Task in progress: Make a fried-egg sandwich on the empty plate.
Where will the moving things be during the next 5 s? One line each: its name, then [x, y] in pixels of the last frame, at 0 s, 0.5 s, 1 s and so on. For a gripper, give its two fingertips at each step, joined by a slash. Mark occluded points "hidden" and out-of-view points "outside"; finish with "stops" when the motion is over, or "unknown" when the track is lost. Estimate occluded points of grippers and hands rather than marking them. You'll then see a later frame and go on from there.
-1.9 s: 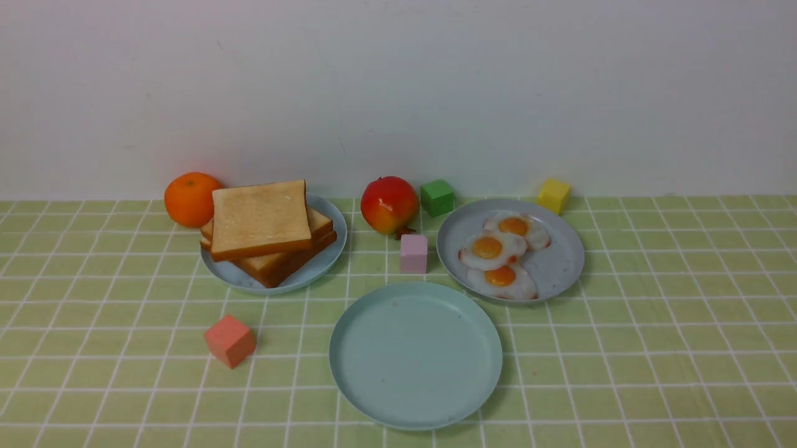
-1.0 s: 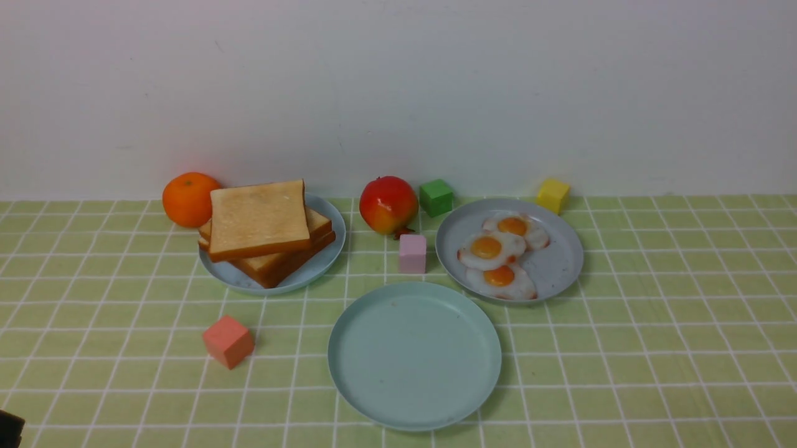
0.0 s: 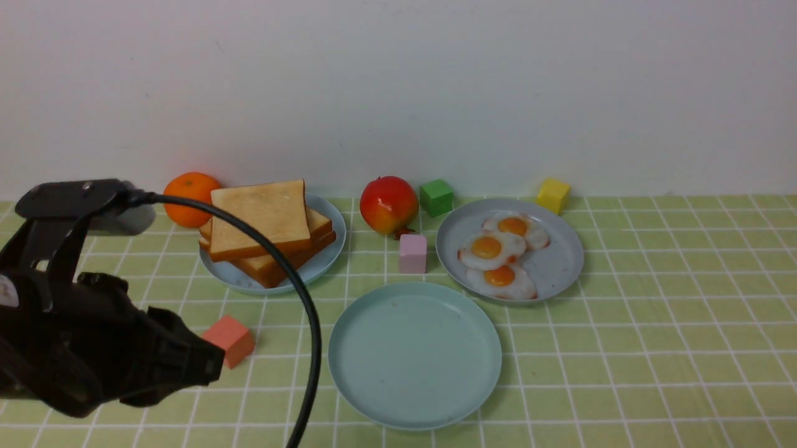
toast slice: [260, 220] [260, 220] [260, 220] [260, 220] [259, 219] [249, 210] [380, 274] [425, 342] [422, 354] stops
robot's left gripper: [198, 362]/[215, 365] [217, 364]/[217, 364] [240, 240]/[240, 241] [243, 222]/[262, 251] [248, 240]/[259, 259] [246, 235]/[247, 236] [381, 288]/[382, 289] [432, 365]/[433, 367] [420, 353]/[437, 382] [421, 257]/[423, 259] [216, 361]/[216, 361]
robot's right gripper: outside outside outside outside outside outside outside outside outside [745, 375]/[756, 372] [565, 264]/[592, 268]

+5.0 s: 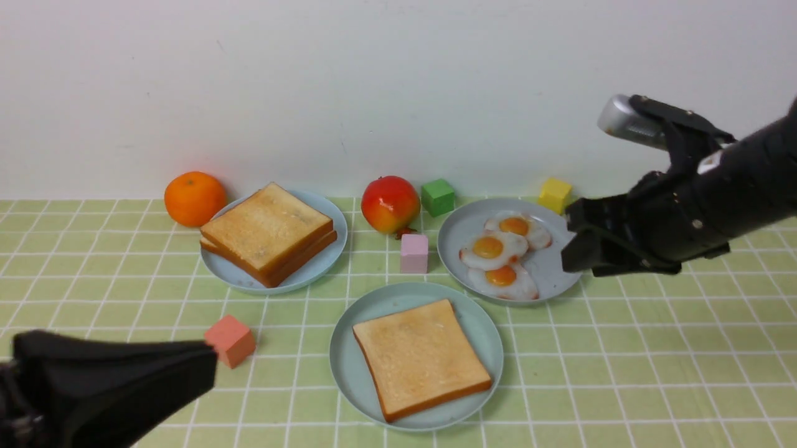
fried egg: [492, 250] [492, 250] [492, 250] [501, 244] [510, 238] [504, 244] [439, 303] [403, 342] [409, 351] stops
robot's left gripper: [216, 361]/[216, 361] [147, 373]/[147, 373] [149, 374]/[149, 374] [149, 374]/[149, 374] [150, 375]/[150, 375] [150, 375]/[150, 375] [151, 395]/[151, 395] [150, 408]/[150, 409] [147, 428]/[149, 430] [227, 445]/[229, 447] [289, 279]/[289, 280]
robot's right gripper: [565, 264]/[592, 268] [532, 229]/[557, 244] [512, 246]/[535, 261] [503, 236]/[523, 253] [505, 237]/[515, 246] [543, 200]/[547, 205] [463, 289]/[469, 292] [425, 327]/[431, 331] [426, 334]/[454, 344] [546, 292]/[564, 294] [753, 328]/[755, 328]

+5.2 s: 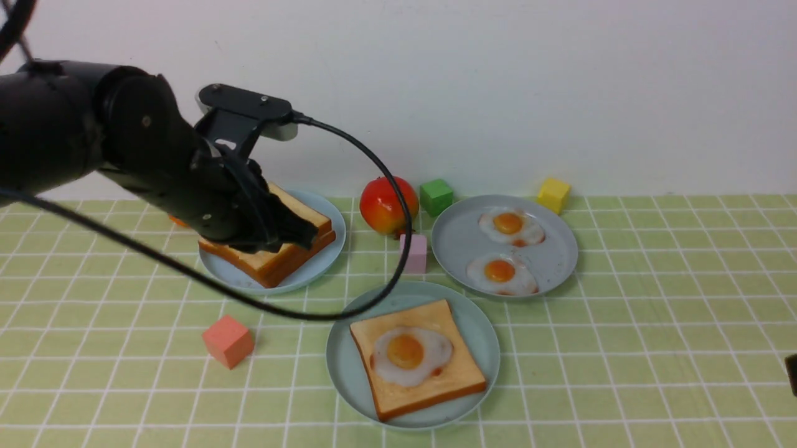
toast slice: [267, 230] [267, 230] [267, 230] [261, 224] [325, 264] [407, 316] [419, 336] [415, 350] stops
robot's left gripper: [275, 241]/[275, 241] [267, 223]/[293, 239] [268, 248]/[292, 267] [272, 248]/[276, 252] [346, 238]/[350, 242] [402, 338]/[404, 343] [414, 354]/[416, 359] [408, 377]/[410, 382] [403, 369]/[414, 397] [421, 301]/[436, 321] [155, 325]/[155, 325]
robot's right gripper: [796, 375]/outside outside [792, 374]/[796, 372] [788, 390]/[792, 388] outside outside outside outside outside outside outside

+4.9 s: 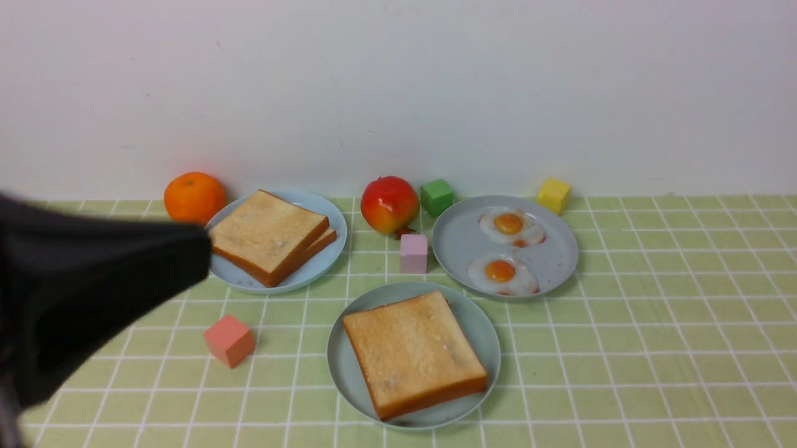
robot's left gripper: [216, 250]/[216, 250] outside outside outside outside outside outside [108, 426]/[109, 426] outside stops

